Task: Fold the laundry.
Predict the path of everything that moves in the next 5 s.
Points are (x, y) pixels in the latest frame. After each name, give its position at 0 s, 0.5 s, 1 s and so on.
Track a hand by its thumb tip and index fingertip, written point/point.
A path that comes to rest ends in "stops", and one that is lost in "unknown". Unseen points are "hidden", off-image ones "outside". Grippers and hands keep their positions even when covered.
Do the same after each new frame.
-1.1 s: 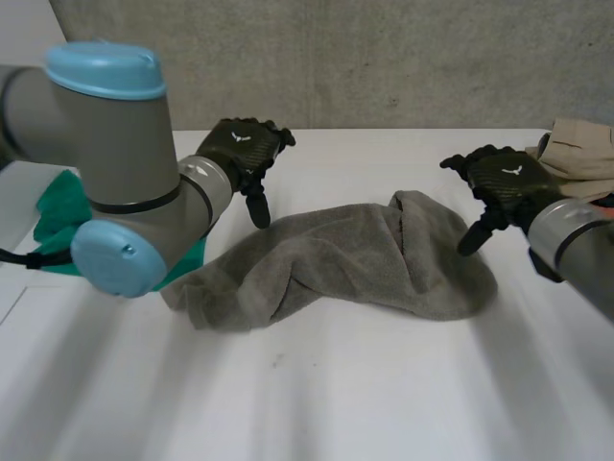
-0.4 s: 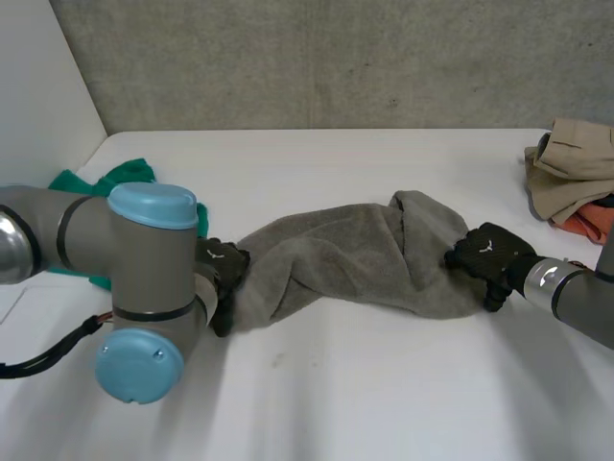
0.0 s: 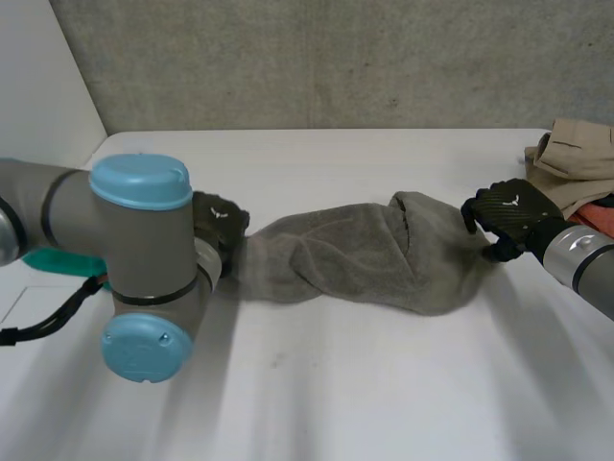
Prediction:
gray towel: (345, 254) (341, 252) (332, 248) (322, 237) (327, 265) (330, 266) (332, 266) (333, 266) (338, 257) (312, 63) (304, 206)
left robot hand: (225, 271)/(242, 235) (210, 235)/(226, 196) (205, 222)/(220, 187) (189, 201)/(196, 152) (208, 261)/(221, 199) (248, 319)/(275, 261) (253, 289)/(275, 249) (272, 314)/(296, 259) (271, 252)/(286, 211) (180, 43)/(192, 17) (194, 234)/(210, 197)
right robot hand: (488, 254)/(471, 229) (500, 297)/(461, 247) (499, 258)/(481, 239) (536, 158)/(526, 138) (461, 193)/(446, 168) (473, 213)/(455, 186) (480, 220)/(462, 191) (487, 221)/(465, 192) (483, 208)/(461, 181) (503, 19)/(495, 5) (455, 221)/(440, 194)

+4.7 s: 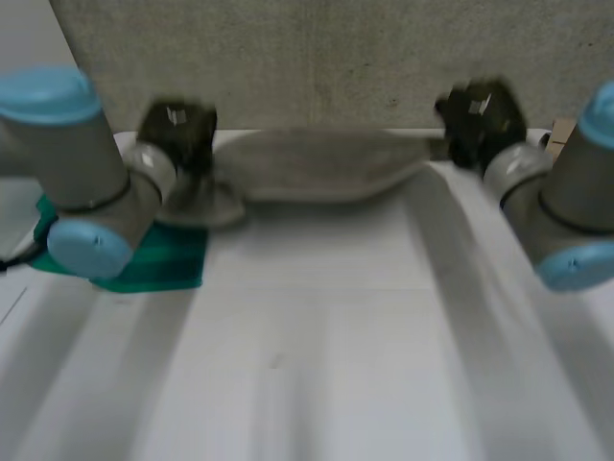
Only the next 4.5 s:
gray towel: (303, 173) (305, 229) (305, 229) (305, 225) (323, 255) (332, 254) (333, 227) (335, 205) (343, 241) (349, 271)
left robot hand: (198, 181)/(208, 154) (192, 269)/(211, 226) (189, 329)/(209, 283) (184, 297)/(202, 271) (171, 287)/(192, 264) (166, 267)/(185, 242) (168, 235)/(181, 210) (171, 212)/(178, 187) (169, 228)/(182, 202) (168, 240)/(184, 213)
right robot hand: (460, 161)/(447, 134) (452, 261)/(435, 233) (453, 262)/(436, 235) (458, 261)/(440, 234) (476, 282)/(453, 261) (483, 285)/(462, 263) (481, 272)/(468, 244) (487, 257)/(484, 230) (507, 249)/(495, 228) (523, 242)/(505, 228)

